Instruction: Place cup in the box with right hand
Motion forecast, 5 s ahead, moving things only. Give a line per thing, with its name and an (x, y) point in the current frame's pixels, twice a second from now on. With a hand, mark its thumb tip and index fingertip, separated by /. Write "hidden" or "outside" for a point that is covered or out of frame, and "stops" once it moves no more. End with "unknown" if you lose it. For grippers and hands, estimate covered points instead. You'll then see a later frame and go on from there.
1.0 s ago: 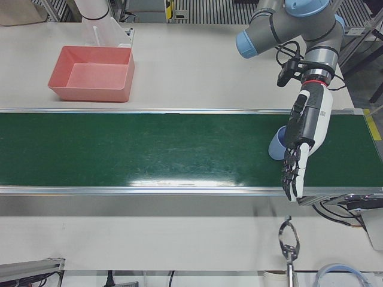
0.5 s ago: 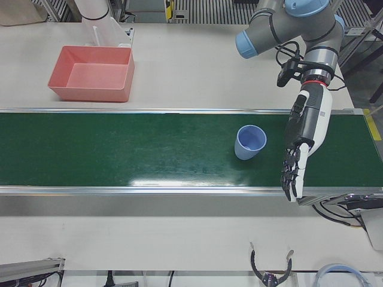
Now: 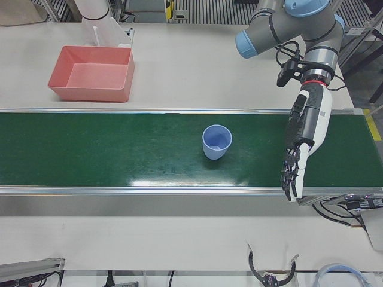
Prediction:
blue plastic cup: (217, 142) (180, 142) (142, 142) (105, 141) (71, 141) (50, 141) hidden hidden hidden hidden hidden

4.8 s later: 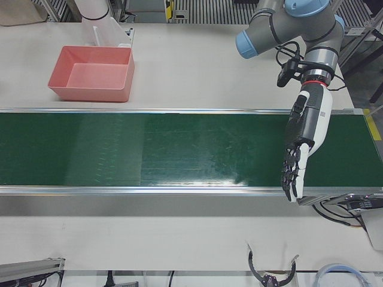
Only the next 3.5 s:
blue plastic cup: hidden hidden hidden (10, 50) (36, 51) (60, 54) (69, 77) (76, 77)
left robot hand: outside outside outside (17, 40)/(17, 61) (46, 36)/(49, 61) (70, 31)/(76, 62) (57, 21)/(67, 62) outside

